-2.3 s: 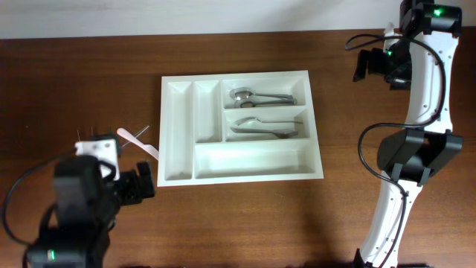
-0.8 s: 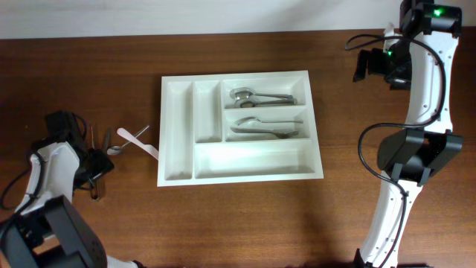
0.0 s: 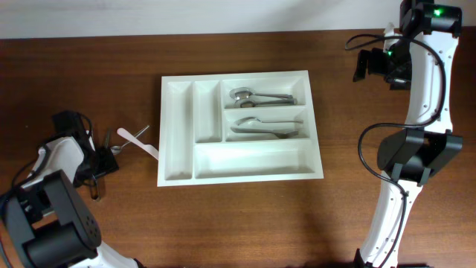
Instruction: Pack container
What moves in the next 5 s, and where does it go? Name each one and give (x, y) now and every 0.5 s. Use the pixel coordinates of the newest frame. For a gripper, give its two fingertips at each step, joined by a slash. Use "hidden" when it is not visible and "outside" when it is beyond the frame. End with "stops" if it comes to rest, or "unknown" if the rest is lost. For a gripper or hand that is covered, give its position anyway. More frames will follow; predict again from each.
metal tongs: (90, 164) (92, 163) (93, 162) (94, 162) (93, 153) (94, 120) (150, 113) (174, 113) (211, 127) (248, 150) (251, 163)
robot's left gripper: (84, 181)/(110, 169) (90, 178)/(107, 170) (94, 176)/(104, 172) (98, 175)/(99, 175) (96, 168)/(99, 166) (104, 132)/(108, 130) (167, 121)/(171, 121) (170, 123)/(173, 123) (209, 133)/(212, 135) (247, 153)/(248, 156) (236, 160)/(237, 173)

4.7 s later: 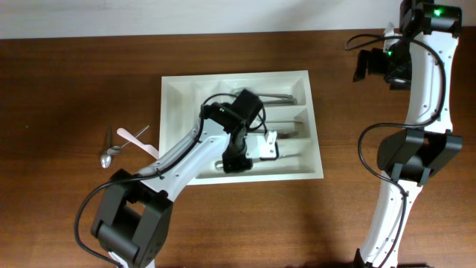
metal tongs: (257, 160) (248, 165) stops
robot's left gripper: (243, 162)/(244, 166) (236, 155)/(238, 170) (235, 117)/(239, 128) (131, 100)/(150, 101) (123, 128)/(140, 121) (122, 139)/(138, 128) (120, 141)/(136, 130) (124, 135)/(128, 132) (124, 135)/(128, 132) (126, 135)/(130, 132) (123, 124)/(127, 121)

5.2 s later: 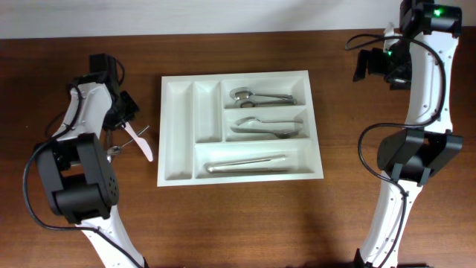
pink plastic knife: (138, 139) (138, 121) (177, 111) (201, 111) (207, 116) stops
robot's left gripper: (121, 123)/(126, 120) (119, 99)/(124, 97) (183, 81)/(189, 81) (198, 85)/(204, 85) (194, 91)/(217, 91) (169, 82)/(197, 80) (126, 100)/(153, 93) (111, 106)/(138, 95) (93, 138)/(120, 125) (80, 149)/(109, 137) (92, 149)/(119, 140)

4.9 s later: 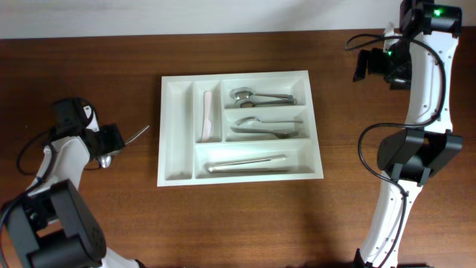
short metal teaspoon: (107, 148) (107, 148) (107, 148) (106, 147) (105, 142) (116, 108) (174, 108) (183, 121) stops
robot's left gripper: (90, 149)/(117, 138) (95, 144)/(117, 137) (105, 145)/(114, 142) (109, 144)/(109, 144) (107, 137)/(107, 137) (130, 96)/(130, 96) (180, 103)/(180, 103) (171, 115)/(192, 110) (132, 108)/(157, 106) (99, 122)/(126, 120) (104, 147)/(127, 139)

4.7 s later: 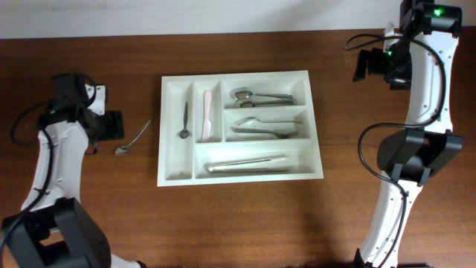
slender metal teaspoon: (132, 140) (132, 140) (134, 140) (135, 141) (136, 141) (136, 141) (136, 141) (136, 140) (135, 138) (117, 110) (118, 96)
robot's left gripper: (94, 131)/(120, 128) (112, 159)/(133, 147) (118, 152)/(133, 139) (120, 154)/(135, 141) (120, 153)/(134, 141) (119, 147)/(132, 137) (121, 139)/(126, 136) (127, 138)/(127, 137) (122, 131)/(122, 131) (98, 116)/(98, 116) (75, 69)/(76, 69)

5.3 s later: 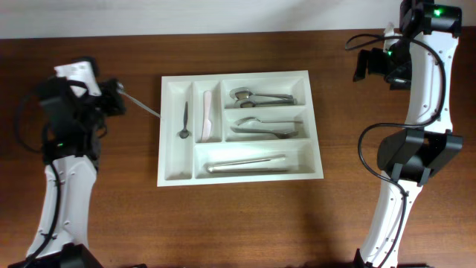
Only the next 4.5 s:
slender metal teaspoon: (135, 100) (166, 119) (173, 128) (179, 135) stops
robot's left gripper: (118, 81)/(118, 81) (162, 95)/(162, 95) (176, 114)/(176, 114) (162, 96)/(188, 116) (112, 71)/(154, 81) (105, 100)/(149, 109) (108, 100)/(154, 111) (121, 150)/(164, 159) (128, 167)/(168, 174) (129, 169)/(169, 176)

